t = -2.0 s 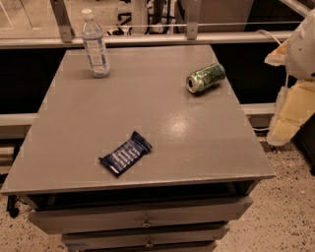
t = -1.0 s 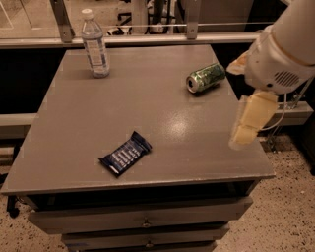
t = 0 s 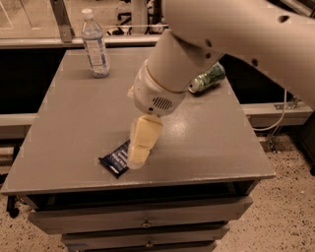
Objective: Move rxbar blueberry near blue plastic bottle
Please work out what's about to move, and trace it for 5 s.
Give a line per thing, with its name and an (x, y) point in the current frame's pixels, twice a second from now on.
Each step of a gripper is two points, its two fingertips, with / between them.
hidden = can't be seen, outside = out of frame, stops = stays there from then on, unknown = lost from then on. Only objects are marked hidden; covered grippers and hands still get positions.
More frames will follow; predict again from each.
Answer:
dark blue rxbar snack bar: (125, 154) (125, 154) (125, 154) (126, 155) (128, 157) (133, 155) stops
robot gripper: (134, 166)/(130, 94) (126, 170)/(125, 106) (124, 171)/(125, 119) (128, 158)/(127, 133) (135, 145)/(133, 140) (145, 143)/(143, 138) (160, 139)/(157, 134) (166, 147)/(165, 135) (156, 160)/(157, 129) (149, 173)/(155, 113) (144, 175)/(150, 117)

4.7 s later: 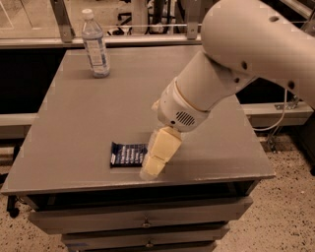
dark blue rxbar snack bar: (134, 155) (134, 155) (134, 155) (131, 158) (130, 153) (133, 139) (136, 131) stops
robot gripper: (147, 177)/(154, 107) (142, 174)/(148, 123) (137, 170)/(142, 138) (137, 170)/(140, 146) (137, 162)/(139, 142) (140, 136)/(140, 125) (145, 105)/(142, 101) (148, 96)/(145, 91) (144, 113)/(147, 94) (138, 133)/(147, 91) (133, 145)/(147, 93)

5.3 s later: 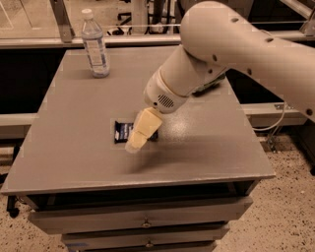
dark blue rxbar snack bar: (136, 131) (136, 131) (133, 135) (135, 130) (140, 119) stops
robot gripper: (131, 150)/(146, 94) (131, 145)/(140, 111) (133, 142)/(136, 124) (134, 135)/(136, 121) (135, 117)/(133, 112) (133, 104)/(131, 100) (139, 104)/(137, 100) (141, 113)/(143, 97) (136, 130)/(150, 86) (134, 136)/(150, 87) (134, 137)/(148, 96)

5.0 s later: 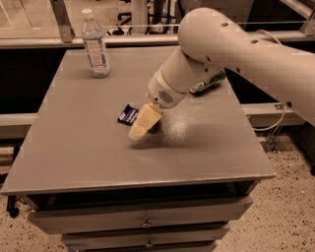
dark blue rxbar snack bar: (140, 119) (139, 119) (137, 121) (133, 115) (125, 99) (122, 87) (121, 79) (119, 76) (118, 72) (121, 72) (122, 79)
robot gripper: (134, 137)/(148, 96) (136, 132)/(143, 109) (137, 129)/(141, 112) (132, 123)/(137, 106) (125, 106)/(129, 91) (121, 94)/(126, 79) (119, 85)/(124, 71) (117, 81)/(122, 68) (116, 78)/(120, 65) (117, 78)/(122, 60) (114, 86)/(125, 52)

